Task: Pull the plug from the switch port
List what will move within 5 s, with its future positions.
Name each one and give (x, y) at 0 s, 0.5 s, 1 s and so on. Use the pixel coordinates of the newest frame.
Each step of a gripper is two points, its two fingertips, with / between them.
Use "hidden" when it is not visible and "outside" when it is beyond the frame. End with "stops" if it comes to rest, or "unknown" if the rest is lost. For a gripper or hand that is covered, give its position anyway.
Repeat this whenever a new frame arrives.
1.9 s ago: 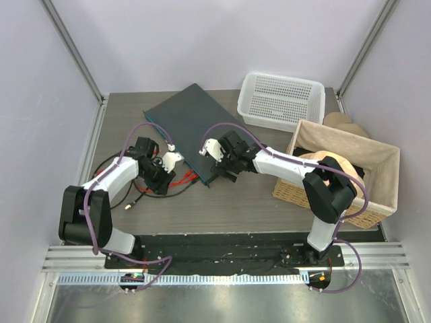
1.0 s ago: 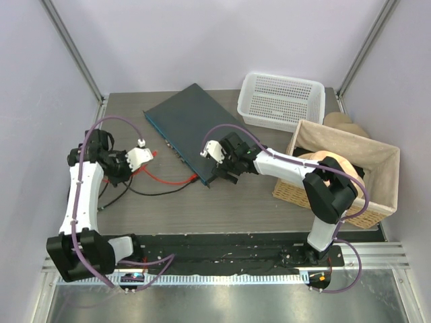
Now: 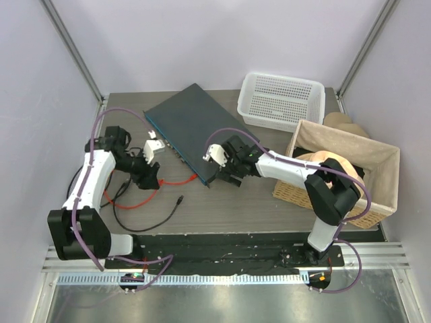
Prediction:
black cable: (125, 199) (119, 196) (116, 194) (108, 187) (104, 189) stops
robot's left gripper: (156, 178)/(161, 187) (174, 195)/(179, 205) (177, 191)/(183, 197) (167, 202)/(167, 202) (149, 191)/(153, 199) (183, 168)/(191, 167) (188, 171)/(196, 168) (192, 173)/(197, 169) (193, 174)/(197, 171) (195, 177)/(199, 174) (197, 177)/(200, 171)
robot's right gripper: (233, 180)/(241, 161) (232, 168)/(241, 150) (237, 144)/(251, 128) (237, 147)/(251, 131) (235, 143)/(248, 127) (233, 146)/(247, 130) (225, 151)/(240, 139) (225, 156)/(240, 142) (224, 156)/(238, 142) (223, 156)/(237, 143) (225, 160)/(238, 147)

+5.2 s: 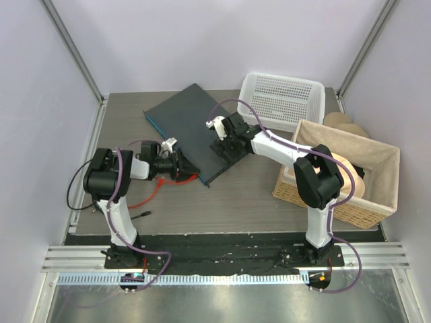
robot's left gripper: (195, 177)/(199, 171) (195, 177)/(199, 171) (197, 175)/(199, 170) (198, 174)/(198, 170) (198, 173)/(198, 169) (193, 175)/(195, 171) (188, 169)/(192, 165) (184, 157)/(192, 166) (182, 173)/(188, 182) (186, 173)/(192, 182) (191, 176)/(194, 180)
robot's right gripper: (225, 161)/(238, 147) (222, 162)/(235, 148) (222, 162)/(235, 148) (222, 162)/(235, 148) (222, 163)/(235, 148) (221, 162)/(233, 147) (220, 162)/(233, 147) (220, 157)/(233, 142) (227, 162)/(241, 147) (231, 169)/(244, 156) (230, 160)/(244, 147)

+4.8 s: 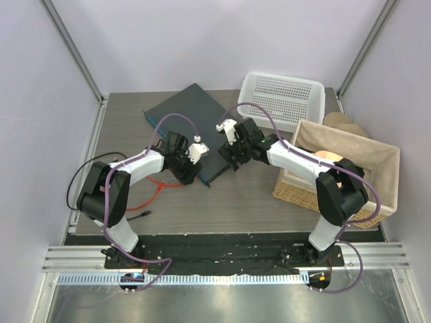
red cable: (139, 185) (139, 186) (138, 186) (139, 186) (129, 188) stops
white plastic basket: (281, 102) (281, 102) (281, 102) (281, 102) (281, 102) (281, 102) (281, 102) (282, 102) (284, 102) (288, 107) (290, 111)
robot's left gripper: (186, 173)/(193, 181) (190, 181)/(190, 182) (179, 181)/(183, 191) (191, 183)/(191, 184) (161, 182)/(161, 182) (159, 174)/(164, 181) (168, 153)/(178, 150) (155, 123)/(165, 119) (155, 130)/(166, 127) (160, 131)/(170, 127) (160, 131)/(171, 128)
robot's right gripper: (230, 164)/(245, 151) (231, 160)/(245, 147) (233, 160)/(247, 148) (236, 165)/(250, 153) (237, 166)/(252, 153) (237, 165)/(251, 152) (234, 158)/(248, 146) (242, 126)/(261, 116) (238, 138)/(254, 129) (242, 138)/(259, 128) (234, 152)/(249, 141)

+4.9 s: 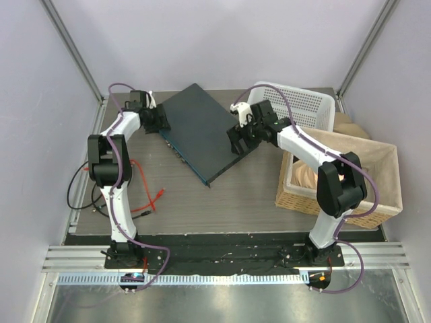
dark network switch: (201, 133) (201, 133) (201, 133) (201, 133) (201, 133) (201, 133) (199, 136) (197, 138) stops
small silver plug module: (179, 155) (179, 155) (179, 155) (179, 155) (179, 155) (178, 155) (173, 156) (168, 156) stops
robot's left gripper: (160, 131)/(171, 128) (161, 132)/(172, 129) (163, 135)/(173, 132) (166, 139)/(176, 136) (167, 142)/(177, 139) (169, 145)/(179, 143) (170, 146)/(179, 143) (163, 149)/(174, 146) (151, 142)/(161, 139) (154, 149)/(162, 143) (149, 143)/(155, 139)
robot's right gripper: (234, 150)/(249, 139) (239, 145)/(257, 136) (236, 144)/(253, 136) (236, 146)/(252, 137) (226, 158)/(242, 146) (259, 135)/(259, 135) (257, 141)/(257, 141) (247, 153)/(248, 152) (222, 142)/(233, 130) (216, 162)/(225, 152) (217, 164)/(227, 154)

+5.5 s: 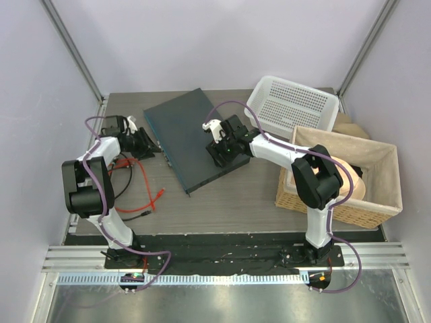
red cable: (127, 186) (127, 186) (127, 186) (127, 186) (127, 186) (127, 186) (126, 188) (123, 190) (121, 193) stops
robot's left gripper: (154, 155)/(160, 151) (157, 158)/(162, 154) (161, 163)/(166, 160) (156, 152)/(162, 147) (157, 155)/(162, 151) (159, 159)/(164, 154) (154, 160)/(161, 155) (138, 172)/(146, 167) (151, 151)/(161, 148) (155, 150)/(162, 151) (160, 154)/(164, 158)

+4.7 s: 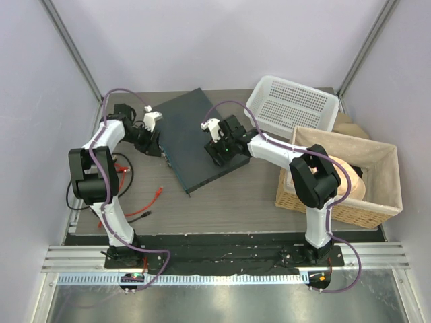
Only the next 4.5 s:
small silver plug module: (166, 156) hidden hidden hidden (158, 158) (157, 151) (153, 153) hidden (156, 176) (156, 176)
robot's left gripper: (156, 152)/(161, 155) (164, 154)/(167, 159) (164, 154)/(167, 159) (164, 154)/(166, 158) (160, 156)/(160, 157) (146, 157)/(150, 163) (147, 153)/(151, 157) (148, 189)/(158, 191) (150, 166)/(153, 165) (145, 172)/(156, 171)

